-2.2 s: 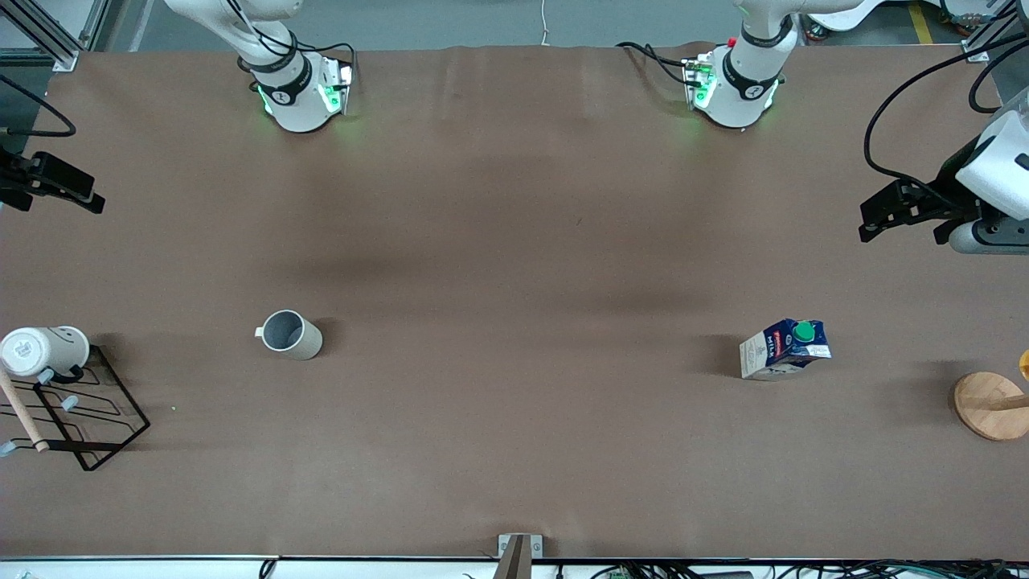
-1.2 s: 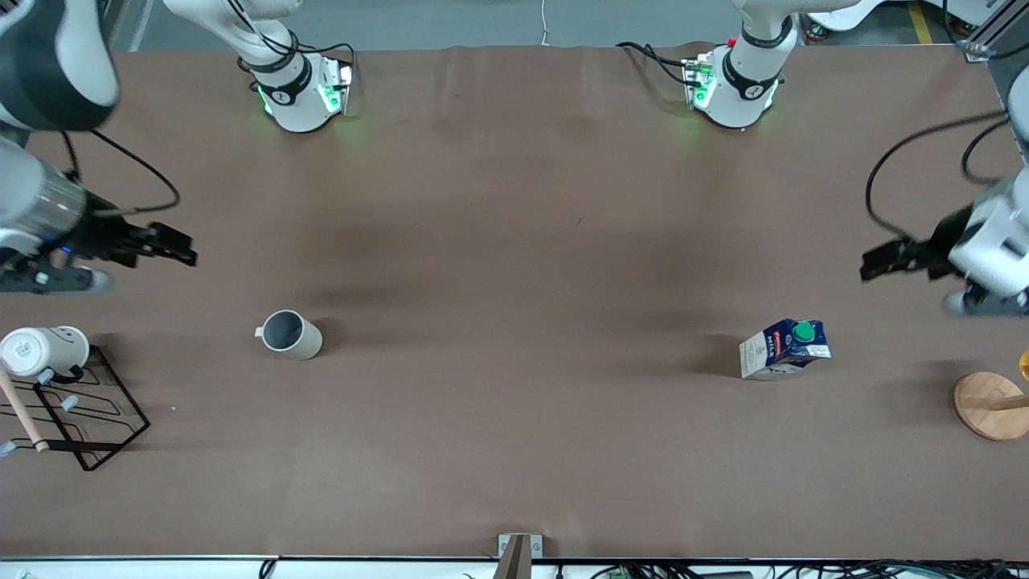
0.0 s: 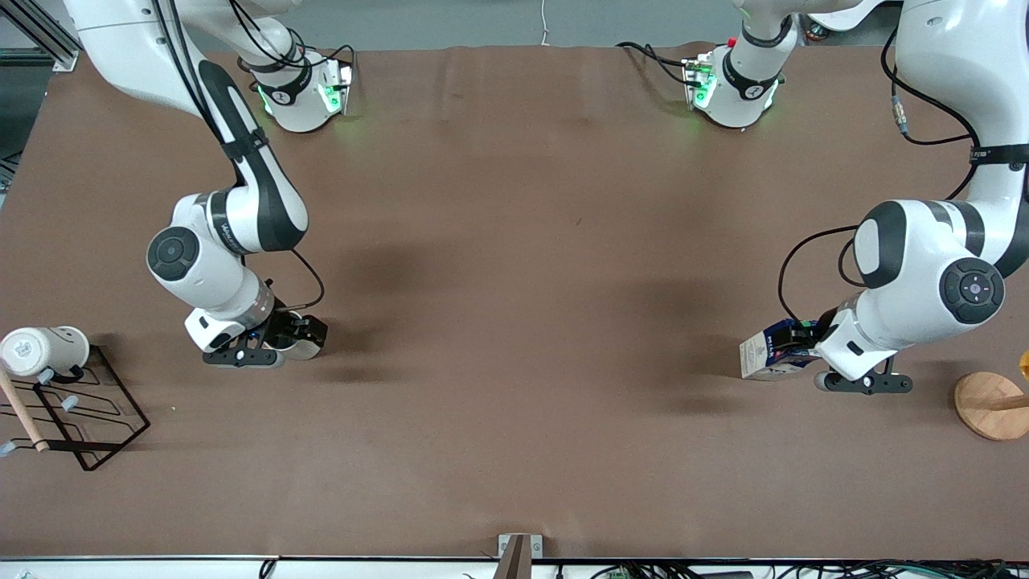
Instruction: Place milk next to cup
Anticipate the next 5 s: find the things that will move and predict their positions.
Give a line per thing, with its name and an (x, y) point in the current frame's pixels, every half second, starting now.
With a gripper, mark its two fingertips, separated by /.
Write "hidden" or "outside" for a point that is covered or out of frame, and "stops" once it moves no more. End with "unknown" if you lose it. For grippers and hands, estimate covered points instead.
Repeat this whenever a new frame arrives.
grey mug: (289, 335) (293, 335) (295, 335) (297, 337) (300, 343) (322, 345) (413, 324) (471, 309) (484, 304) stops
blue and white milk carton: (785, 349) (783, 350) (776, 352) (740, 347) (696, 323) (662, 296) (660, 286) (656, 284) (642, 276) (614, 260) (591, 245)
robot's left gripper: (777, 346)/(823, 347) (784, 347)/(810, 347) (777, 347)/(801, 347) (742, 339)/(766, 339) (691, 310)/(716, 310) (662, 276)/(687, 276) (661, 268)/(687, 268) (658, 266)/(684, 266) (644, 259)/(670, 259) (612, 238)/(637, 240) (587, 225)/(612, 226)
robot's right gripper: (277, 343)/(320, 343) (280, 333)/(323, 333) (292, 335)/(320, 335) (307, 335)/(309, 335) (307, 338)/(309, 338) (322, 345)/(324, 345) (426, 317)/(428, 317) (496, 300)/(498, 300) (502, 300)/(503, 300) (490, 300)/(513, 302) (457, 294)/(504, 301)

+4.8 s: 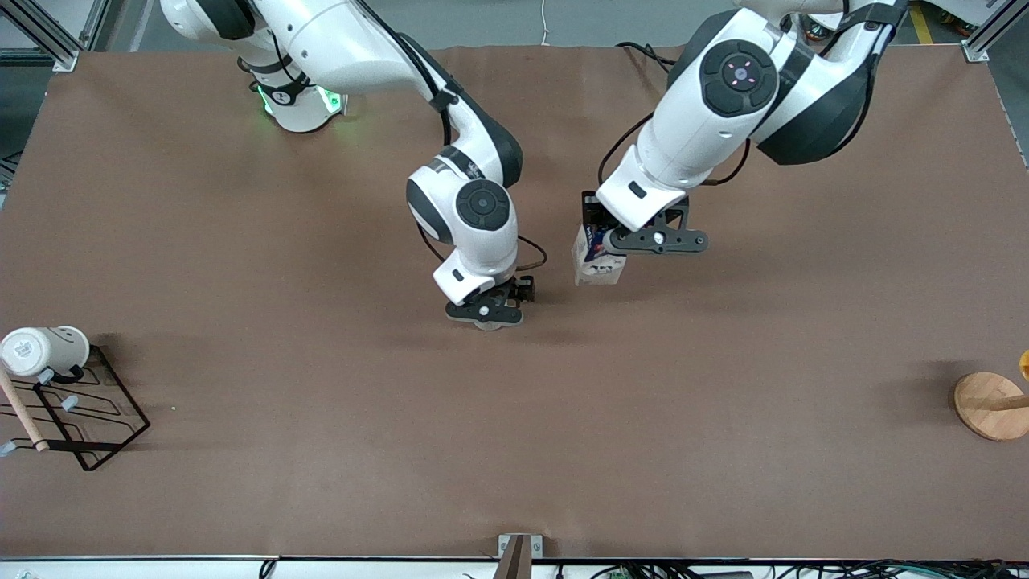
blue and white milk carton: (601, 251) (575, 236) (527, 221) (504, 233) (495, 244) (490, 251) stops
robot's left gripper: (595, 229)/(620, 230) (565, 214)/(590, 215) (512, 200)/(536, 201) (489, 213)/(512, 216) (477, 228)/(499, 230) (476, 238)/(498, 239) (474, 239)/(495, 241) (472, 241)/(498, 243) (452, 235)/(499, 237) (529, 286)/(581, 275) (704, 338)/(756, 319)
robot's right gripper: (472, 297)/(517, 302) (390, 289)/(442, 296) (219, 300)/(272, 305) (84, 232)/(145, 231) (40, 225)/(106, 224) (40, 225)/(107, 225) (47, 212)/(111, 216) stops

